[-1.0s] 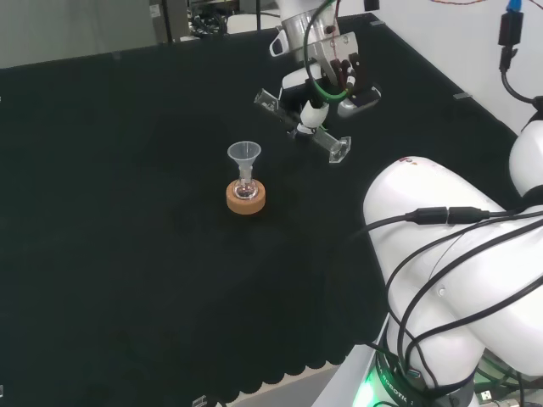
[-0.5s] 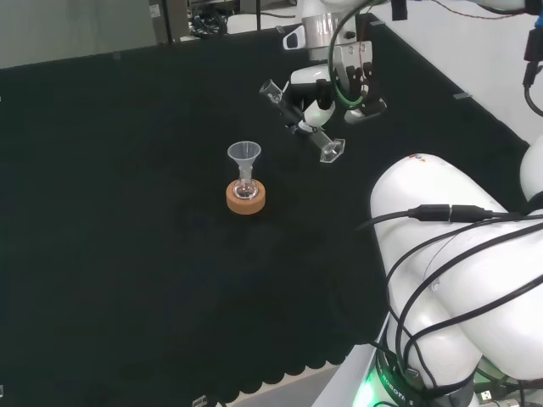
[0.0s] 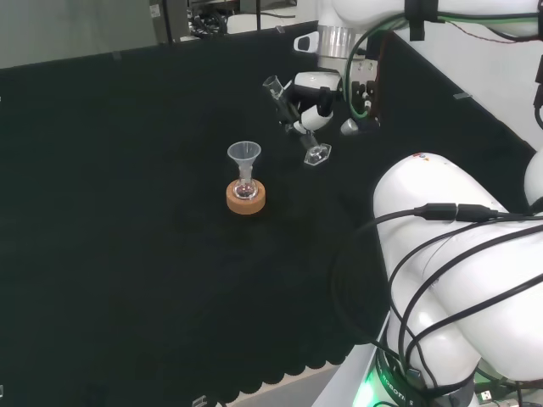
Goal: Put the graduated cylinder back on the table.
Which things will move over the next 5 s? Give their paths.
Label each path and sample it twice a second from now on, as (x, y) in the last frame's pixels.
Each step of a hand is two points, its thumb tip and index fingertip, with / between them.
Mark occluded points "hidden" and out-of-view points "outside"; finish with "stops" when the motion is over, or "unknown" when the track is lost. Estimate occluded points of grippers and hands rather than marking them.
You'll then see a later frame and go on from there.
five-fingered robot hand: (286, 127)/(281, 112) (286, 128)/(281, 113) (285, 130)/(281, 114) (285, 131)/(282, 116) (284, 134)/(283, 118) (284, 136)/(282, 121) (284, 136)/(282, 121) (285, 137)/(283, 121) (286, 137)/(283, 122) stops

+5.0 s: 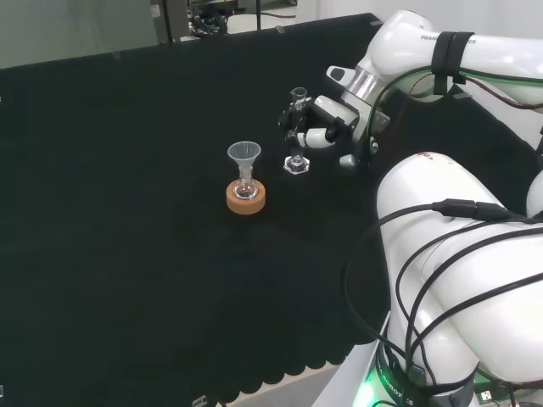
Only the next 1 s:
five-fingered robot hand: (289, 138)/(283, 122) (293, 131)/(287, 105) (295, 125)/(291, 88)

